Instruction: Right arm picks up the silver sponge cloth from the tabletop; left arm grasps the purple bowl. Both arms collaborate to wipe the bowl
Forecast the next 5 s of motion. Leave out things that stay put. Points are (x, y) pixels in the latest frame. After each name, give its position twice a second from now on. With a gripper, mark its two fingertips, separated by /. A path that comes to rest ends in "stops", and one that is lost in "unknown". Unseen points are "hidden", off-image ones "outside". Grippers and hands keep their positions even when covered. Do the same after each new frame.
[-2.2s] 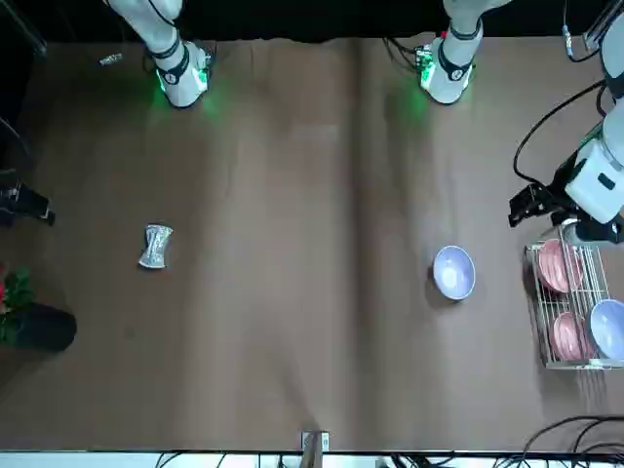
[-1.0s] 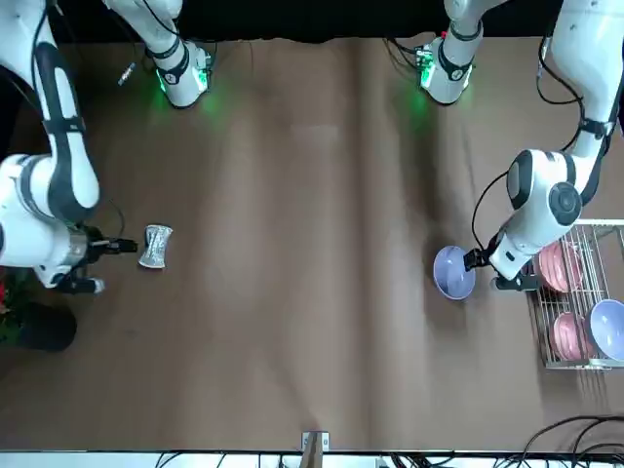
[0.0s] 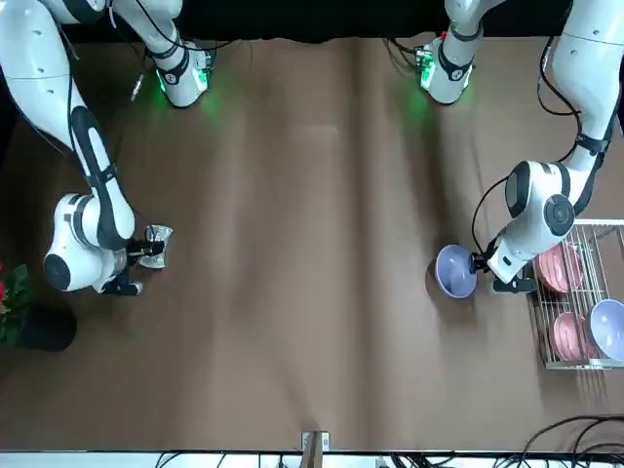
silver sponge cloth: (155, 247) (156, 247) (155, 246) (152, 245) (147, 243) (155, 234) (187, 229) (241, 235) (284, 247) (287, 253) (293, 251)
purple bowl: (456, 271) (457, 272) (427, 272) (378, 265) (324, 254) (303, 255) (296, 257) stops
left gripper: (162, 251)/(164, 244) (161, 248)/(163, 240) (156, 247)/(159, 239) (151, 247)/(154, 239) (145, 247)/(148, 238) (154, 237)/(156, 229) (187, 228)/(188, 221) (240, 231)/(241, 224) (283, 243)/(284, 236) (287, 251)/(288, 244) (294, 248)/(294, 241)
right gripper: (471, 271)/(471, 259) (472, 271)/(469, 262) (444, 270)/(441, 260) (393, 262)/(390, 253) (336, 250)/(333, 242) (313, 251)/(311, 244) (307, 255)/(305, 249) stops

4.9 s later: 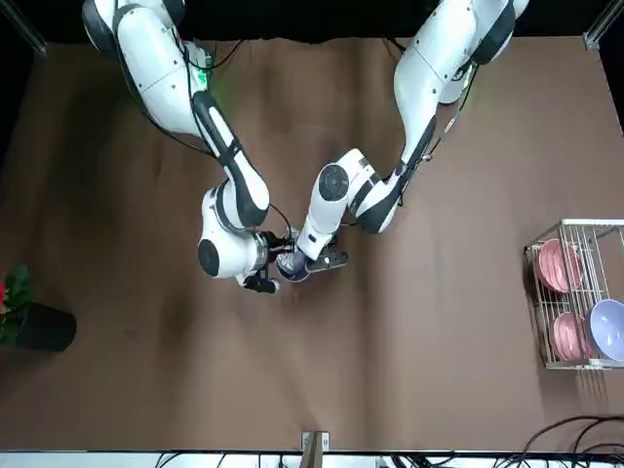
silver sponge cloth: (293, 251) (295, 253) (293, 257) (289, 261) (284, 257) (279, 250) (274, 242) (218, 245) (162, 248) (149, 246) (152, 244)
purple bowl: (294, 256) (295, 257) (295, 257) (295, 258) (295, 258) (295, 258) (295, 257) (303, 265) (337, 276) (404, 282) (453, 281)
left gripper: (293, 249)/(293, 241) (297, 248)/(297, 241) (296, 256)/(297, 250) (291, 263)/(291, 255) (285, 260)/(285, 251) (279, 253)/(279, 243) (273, 247)/(273, 234) (215, 252)/(216, 239) (157, 255)/(160, 241) (145, 254)/(148, 239) (138, 257)/(141, 245)
right gripper: (305, 254)/(303, 248) (305, 255)/(303, 248) (306, 255)/(304, 249) (306, 255)/(304, 249) (306, 255)/(304, 249) (306, 255)/(304, 249) (306, 255)/(304, 249) (314, 263)/(312, 256) (349, 274)/(346, 266) (417, 280)/(414, 272) (467, 280)/(464, 271)

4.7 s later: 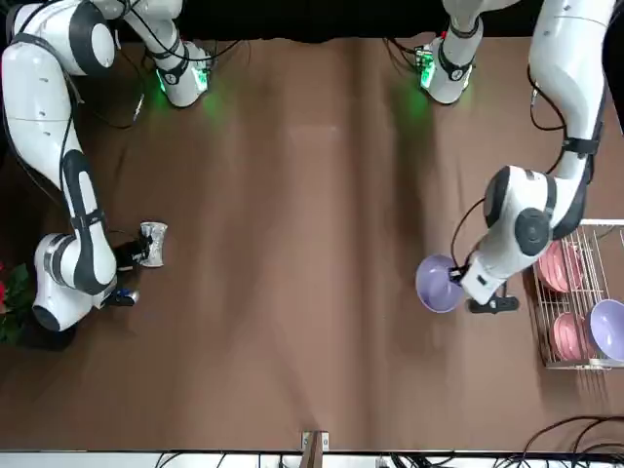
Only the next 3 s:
purple bowl: (440, 284) (465, 278) stops
left gripper: (148, 254)/(151, 239) (130, 259)/(132, 250) (61, 213)/(64, 205) (48, 184)/(51, 175) (51, 177)/(54, 168) (54, 175)/(57, 165) (57, 174)/(59, 164)
right gripper: (452, 281)/(449, 272) (479, 279)/(476, 270) (481, 294)/(478, 280) (489, 279)/(486, 263) (492, 253)/(489, 237) (495, 226)/(491, 210) (496, 210)/(492, 194)

